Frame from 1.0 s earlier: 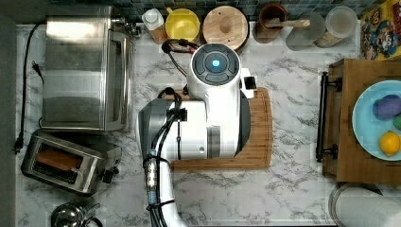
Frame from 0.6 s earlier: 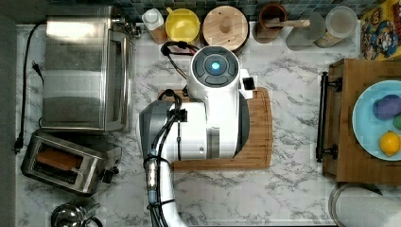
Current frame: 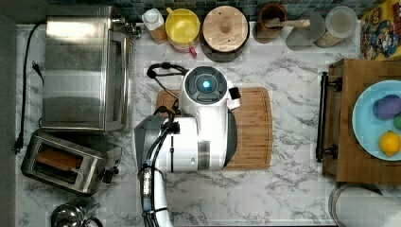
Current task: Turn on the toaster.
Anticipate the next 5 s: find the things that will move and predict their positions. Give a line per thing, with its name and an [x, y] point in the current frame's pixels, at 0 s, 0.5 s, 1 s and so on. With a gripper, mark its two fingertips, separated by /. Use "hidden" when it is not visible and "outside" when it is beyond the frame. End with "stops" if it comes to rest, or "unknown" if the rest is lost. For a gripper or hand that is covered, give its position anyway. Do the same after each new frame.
gripper: [197, 121]/[192, 118] [175, 139]/[169, 137] [144, 153]/[138, 151] [114, 178]/[108, 177] [115, 182]/[108, 181] [103, 175]/[97, 173] [106, 178]/[101, 176] [113, 173]/[109, 171] [111, 172]/[106, 170] [113, 172]/[108, 170] [114, 171]/[109, 169]

